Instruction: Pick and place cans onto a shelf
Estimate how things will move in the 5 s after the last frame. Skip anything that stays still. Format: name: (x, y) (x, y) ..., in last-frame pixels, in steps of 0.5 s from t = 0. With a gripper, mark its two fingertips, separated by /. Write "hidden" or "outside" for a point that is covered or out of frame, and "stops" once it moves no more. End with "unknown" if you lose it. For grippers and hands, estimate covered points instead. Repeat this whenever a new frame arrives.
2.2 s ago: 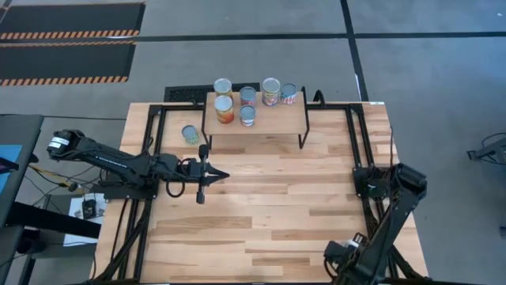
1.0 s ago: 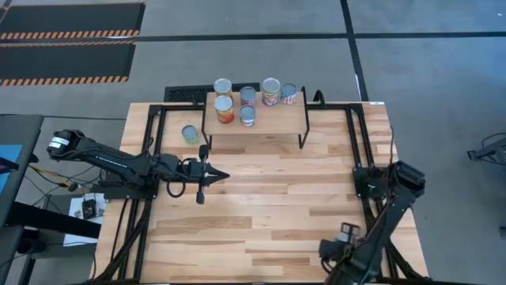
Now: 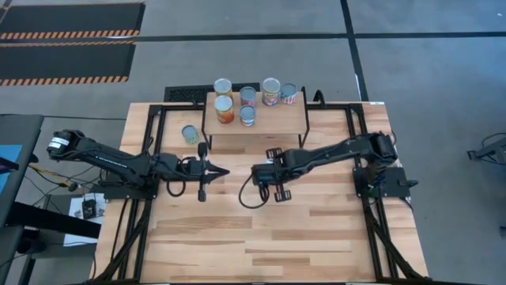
tall yellow and blue can: (268, 170) hidden hidden (263, 174) (263, 174) (265, 171) hidden hidden hidden hidden (269, 112)
robot's right gripper: (272, 177)/(272, 177) (268, 177)/(268, 174) (267, 178)/(267, 173) (263, 180)/(264, 178) (261, 183)/(262, 175) (263, 177)/(263, 177) (264, 142)/(264, 141) (267, 114)/(267, 114) (264, 113)/(264, 112) (263, 114)/(265, 111) (264, 120)/(265, 115)

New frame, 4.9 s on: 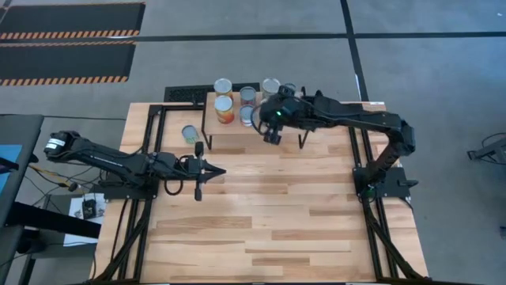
robot's left gripper: (227, 172)/(227, 172) (210, 161)/(210, 161) (197, 161)/(197, 161) (192, 143)/(193, 143) (189, 137)/(194, 143) (189, 134)/(193, 139) (191, 134)/(193, 137) (193, 135)/(193, 136) (194, 142)/(194, 142) (195, 142)/(195, 142) (190, 139)/(194, 144)
robot's right gripper: (263, 117)/(265, 109) (268, 147)/(268, 147) (276, 164)/(276, 164) stops

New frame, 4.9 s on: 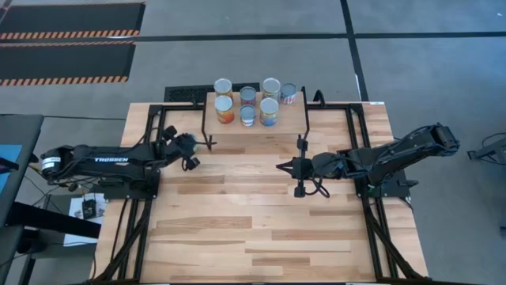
small green can: (191, 142) (192, 140) (194, 154) (233, 177) (252, 176) (256, 177) (256, 178) (256, 178) hidden hidden hidden
robot's left gripper: (192, 140)/(195, 145) (192, 141)/(195, 145) (197, 157)/(197, 157) (232, 183)/(233, 183) (259, 179)/(259, 179) (259, 180)/(259, 185) (239, 187)/(239, 190) (215, 178)/(215, 178) (205, 164)/(205, 164) (201, 159)/(201, 159) (199, 156)/(199, 156)
robot's right gripper: (276, 167)/(276, 166) (276, 167)/(276, 166) (276, 168)/(277, 167) (282, 189)/(282, 189) (286, 193)/(286, 192) (279, 186)/(279, 183) (262, 190)/(262, 180) (259, 186)/(258, 179) (268, 182)/(268, 181) (284, 139)/(284, 139) (286, 120)/(286, 120)

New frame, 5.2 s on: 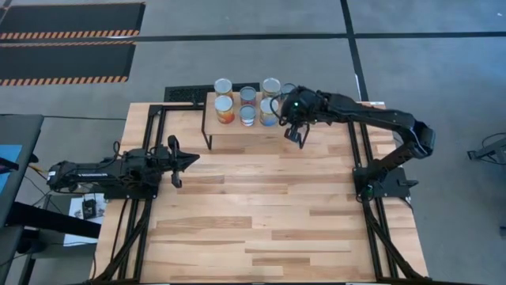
robot's right gripper: (285, 118)/(286, 117) (284, 118)/(286, 113) (285, 119)/(286, 117) (285, 150)/(285, 150) (305, 158)/(305, 158) (318, 149)/(318, 149) stops

